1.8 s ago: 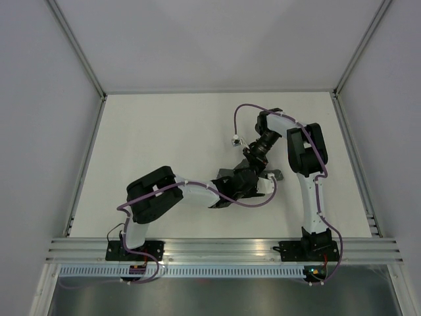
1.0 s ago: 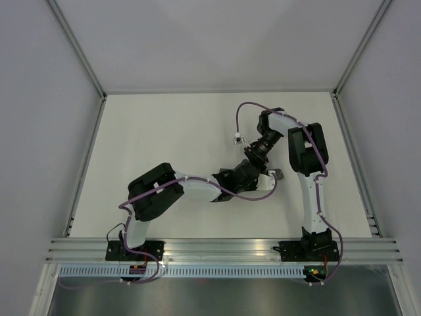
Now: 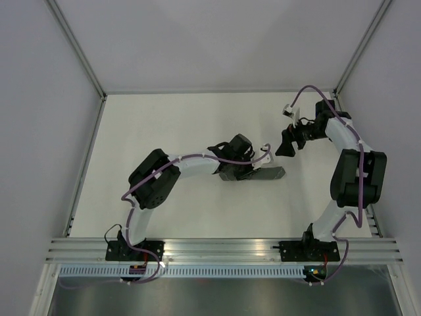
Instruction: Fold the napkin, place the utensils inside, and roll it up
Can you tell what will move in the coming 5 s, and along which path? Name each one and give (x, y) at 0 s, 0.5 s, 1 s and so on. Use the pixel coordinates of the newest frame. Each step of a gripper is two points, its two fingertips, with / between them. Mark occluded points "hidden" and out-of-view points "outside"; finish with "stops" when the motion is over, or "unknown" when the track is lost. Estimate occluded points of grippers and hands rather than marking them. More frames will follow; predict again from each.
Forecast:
dark grey rolled napkin: (252, 174) (252, 174) (252, 179) (250, 180) (248, 176) (245, 169) (238, 161) (231, 156) (228, 154) (224, 152) (224, 151)
robot's left gripper: (249, 173)/(250, 178) (250, 174)/(251, 177) (250, 181)/(251, 183) (247, 178)/(250, 183) (231, 151)/(237, 154) (211, 146)/(221, 148) (210, 157)/(220, 155) (212, 155)/(222, 151) (214, 148)/(224, 144) (215, 144)/(225, 141) (216, 142)/(226, 140)
robot's right gripper: (275, 153)/(283, 141) (265, 181)/(271, 161) (252, 187)/(254, 168) (252, 184)/(252, 178) (249, 180)/(250, 175) (243, 171)/(245, 167) (233, 163)/(236, 161) (226, 160)/(229, 158) (223, 157)/(226, 156) (219, 155)/(225, 155) (223, 152)/(229, 152)

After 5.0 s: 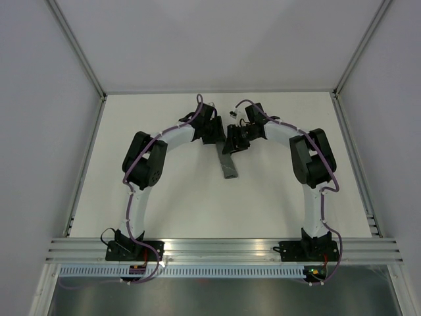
robot's left gripper: (216, 142)/(226, 140) (217, 140)/(228, 138) (217, 139)/(228, 137) (218, 140)/(229, 138) (218, 140)/(229, 138) (218, 139)/(228, 137) (218, 138)/(228, 137) (217, 138)/(228, 137) (217, 134)/(229, 133) (218, 132)/(229, 131) (217, 136)/(229, 135)
robot's right gripper: (223, 152)/(229, 152) (228, 152)/(231, 152) (230, 151)/(233, 151) (231, 151)/(234, 151) (227, 150)/(230, 151) (226, 147)/(229, 150) (228, 145)/(232, 148) (230, 144)/(234, 145) (233, 145)/(236, 146) (233, 146)/(236, 146) (229, 146)/(232, 147)

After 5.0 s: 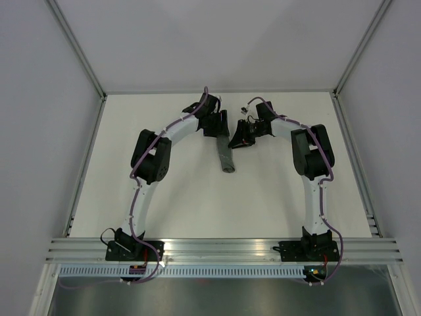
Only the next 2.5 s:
robot's left gripper: (217, 136)/(229, 135) (216, 134)/(228, 133) (214, 125)/(225, 124) (205, 127)/(217, 125) (180, 134)/(194, 136) (173, 141)/(188, 143)
robot's right gripper: (229, 146)/(232, 147) (229, 145)/(232, 146) (228, 138)/(232, 139) (234, 133)/(239, 134) (277, 118)/(286, 115) (283, 129)/(295, 124)

